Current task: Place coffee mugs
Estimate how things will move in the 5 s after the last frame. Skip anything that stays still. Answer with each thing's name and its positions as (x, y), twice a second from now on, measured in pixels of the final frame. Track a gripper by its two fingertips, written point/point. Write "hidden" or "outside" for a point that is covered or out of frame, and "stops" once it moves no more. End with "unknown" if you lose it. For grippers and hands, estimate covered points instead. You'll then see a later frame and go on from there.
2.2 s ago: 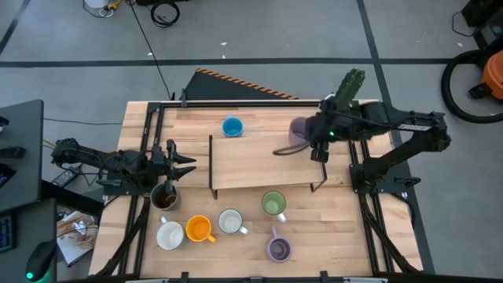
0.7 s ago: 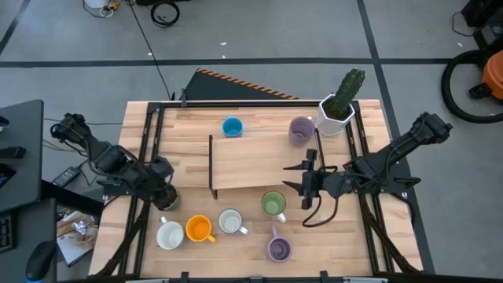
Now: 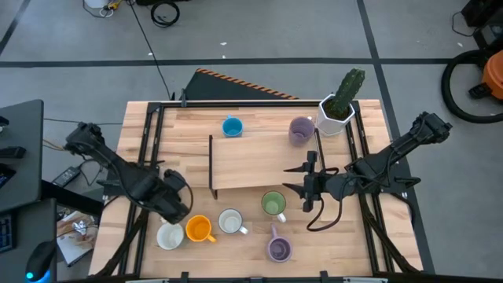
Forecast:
dark gray mug: hidden hidden hidden hidden hidden hidden hidden (186, 164) (222, 148) (252, 135) (257, 135)
robot's left gripper: (173, 197)/(176, 201) (174, 192)/(184, 199) (172, 199)/(180, 205) (173, 202)/(181, 207) (177, 203)/(178, 205) (178, 202)/(179, 204) (178, 194)/(179, 197) (184, 178)/(184, 180) (215, 155)/(214, 157) (247, 150)/(246, 152) (254, 147)/(253, 149)
robot's right gripper: (283, 183)/(284, 170) (282, 184)/(282, 172) (280, 188)/(280, 176) (280, 188)/(280, 176) (280, 188)/(280, 175) (280, 188)/(280, 175) (280, 188)/(280, 175) (286, 189)/(286, 176) (287, 188)/(287, 175) (295, 181)/(295, 168) (300, 177)/(301, 163)

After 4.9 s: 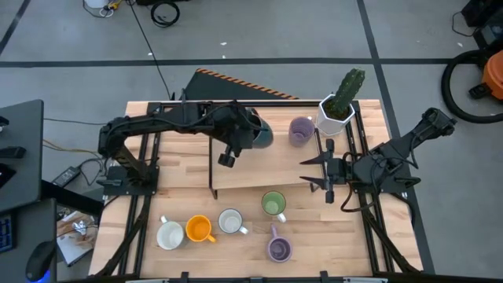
dark gray mug: (259, 134) (252, 139) stops
robot's left gripper: (253, 144)/(252, 147) (247, 149)/(246, 152) (243, 150)/(242, 153) (244, 150)/(242, 153) (249, 148)/(246, 156) (253, 146)/(250, 157) (252, 134)/(249, 147) (230, 134)/(229, 144) (210, 142)/(210, 152) (202, 148)/(202, 157) (202, 149)/(203, 158)
robot's right gripper: (300, 177)/(300, 163) (301, 179)/(301, 165) (301, 179)/(301, 165) (301, 179)/(301, 166) (301, 180)/(301, 167) (300, 180)/(300, 166) (300, 180)/(300, 166) (292, 177)/(292, 164) (284, 173)/(284, 160) (267, 163)/(268, 150) (258, 151)/(259, 139)

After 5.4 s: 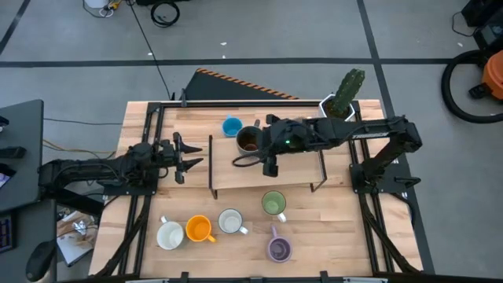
dark gray mug: (251, 141) (251, 141) (251, 141) (251, 141) (251, 141) (251, 141) (253, 140) (257, 139) (261, 136) hidden hidden
robot's right gripper: (250, 154)/(251, 142) (245, 159)/(245, 147) (244, 155)/(244, 142) (248, 157)/(248, 145) (247, 157)/(247, 141) (250, 156)/(250, 142) (253, 154)/(253, 146) (254, 153)/(254, 147) (258, 149)/(258, 146) (266, 146)/(266, 143) (270, 146)/(270, 143)

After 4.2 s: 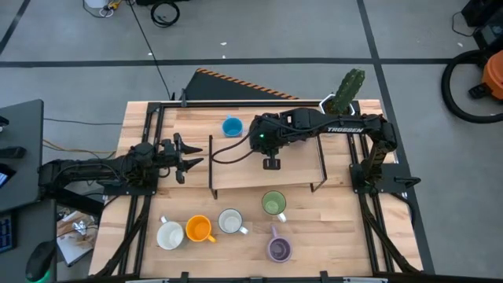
dark gray mug: (263, 134) hidden hidden hidden hidden (273, 134) stops
robot's left gripper: (203, 150)/(204, 159) (203, 150)/(204, 159) (203, 150)/(204, 159) (203, 150)/(204, 159) (203, 150)/(204, 159) (203, 150)/(204, 159) (203, 150)/(204, 159) (203, 152)/(204, 160) (202, 149)/(203, 157) (204, 157)/(203, 166) (199, 174)/(196, 183)
robot's right gripper: (260, 148)/(260, 144) (268, 145)/(268, 142) (271, 147)/(271, 144) (272, 148)/(272, 145) (272, 149)/(272, 144) (272, 150)/(272, 141) (270, 150)/(270, 134) (268, 144)/(269, 128) (265, 146)/(267, 129) (265, 149)/(269, 132) (263, 168)/(265, 151)

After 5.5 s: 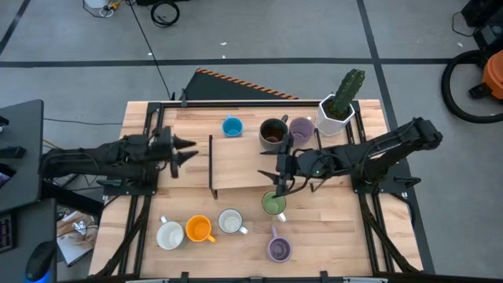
robot's left gripper: (198, 143)/(200, 151) (209, 122)/(213, 128) (219, 109)/(224, 114) (222, 111)/(227, 115) (218, 113)/(223, 116) (221, 121)/(226, 125) (219, 126)/(224, 130) (220, 121)/(227, 126) (222, 124)/(228, 130) (219, 123)/(225, 128) (221, 117)/(228, 121)
robot's right gripper: (258, 170)/(261, 154) (259, 171)/(261, 154) (265, 174)/(266, 158) (269, 176)/(269, 159) (270, 173)/(271, 157) (270, 173)/(270, 157) (272, 174)/(273, 157) (275, 175)/(275, 161) (284, 173)/(285, 158) (294, 175)/(294, 159) (325, 160)/(324, 143)

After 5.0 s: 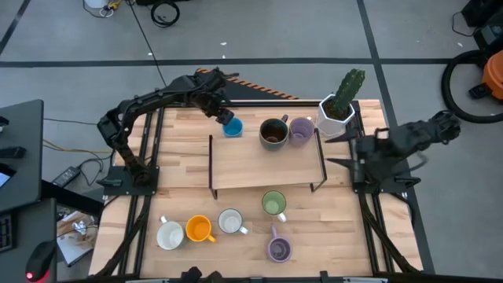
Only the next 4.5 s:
blue mug: (232, 127) (232, 127) (232, 127) (232, 127) (232, 127) (233, 127) (234, 127) (236, 121) (237, 114) (239, 108)
robot's left gripper: (221, 117)/(228, 121) (222, 125)/(228, 128) (223, 124)/(229, 128) (222, 124)/(228, 127) (222, 126)/(227, 129) (225, 128)/(227, 129) (227, 127)/(228, 127) (233, 114)/(233, 115) (235, 105)/(236, 106) (232, 101)/(233, 101)
robot's right gripper: (325, 160)/(324, 143) (342, 150)/(340, 132) (341, 149)/(340, 132) (329, 158)/(328, 140) stops

